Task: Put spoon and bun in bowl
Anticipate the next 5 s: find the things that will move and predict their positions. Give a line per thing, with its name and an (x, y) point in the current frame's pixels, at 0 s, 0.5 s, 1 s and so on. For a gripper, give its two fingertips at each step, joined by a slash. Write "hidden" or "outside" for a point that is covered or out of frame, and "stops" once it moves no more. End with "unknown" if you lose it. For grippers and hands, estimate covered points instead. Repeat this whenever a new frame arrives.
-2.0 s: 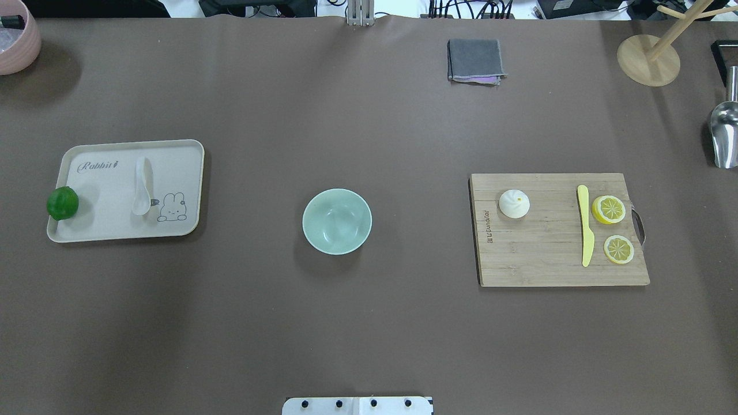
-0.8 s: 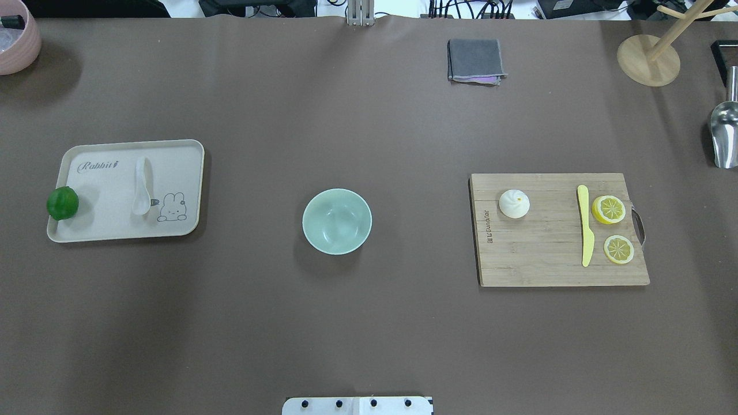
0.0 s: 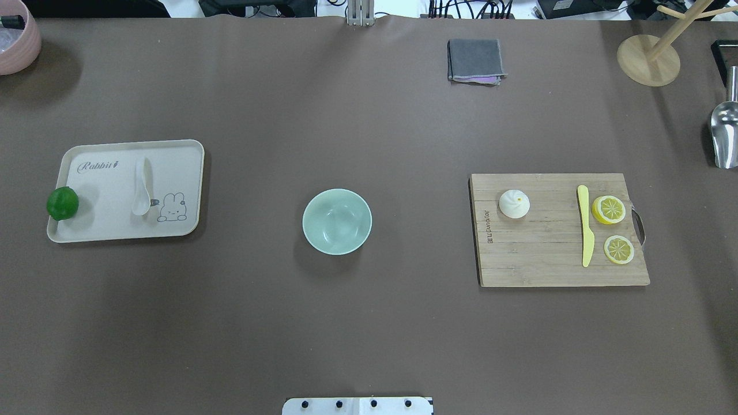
white ceramic spoon: (142, 189) (142, 189) (142, 189) (142, 189) (142, 189) (155, 184) (183, 174) (239, 188) (303, 209) (333, 218) (333, 216)
robot's left gripper: outside (40, 147)/(86, 146) (102, 160)/(140, 159) (118, 171)/(152, 170) (130, 180)/(156, 179) (150, 178)/(152, 178) (201, 159)/(204, 159) (294, 179)/(296, 179) (324, 194)/(327, 194) (311, 193)/(350, 190) (306, 187)/(349, 183)
robot's right gripper: outside (727, 182)/outside (673, 181)/(709, 175) (646, 181)/(682, 176) (641, 182)/(678, 177) (640, 180)/(676, 176) (612, 173)/(650, 169) (562, 176)/(601, 173) (556, 177)/(595, 174) (529, 184)/(568, 182) (508, 201)/(542, 198)

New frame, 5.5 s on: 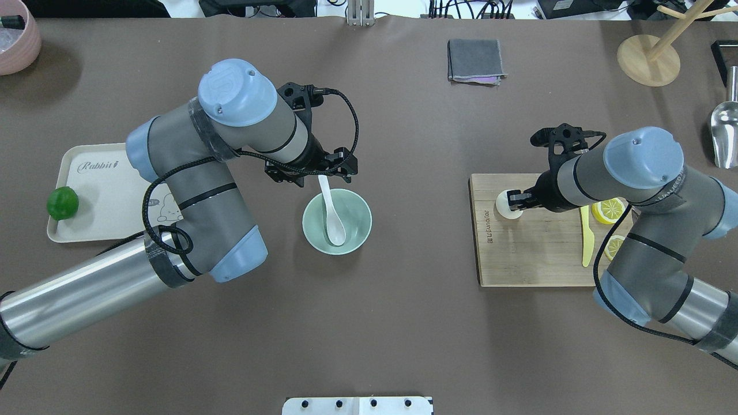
white steamed bun: (511, 204) (434, 210) (360, 217) hidden hidden (341, 234) stops
robot's left gripper: (302, 180)/(344, 176) (236, 152)/(278, 150) (144, 126)/(183, 131) (129, 124)/(169, 130) (127, 126)/(167, 131) (119, 123)/(159, 128) (3, 93)/(46, 106) outside outside outside outside
robot's right gripper: (514, 203)/(521, 202) (469, 193)/(473, 193) (366, 215)/(369, 215) (339, 233)/(342, 234) (338, 228)/(345, 229) (343, 204)/(379, 214) (475, 158)/(520, 161) (632, 129)/(675, 122) (726, 132)/outside outside outside

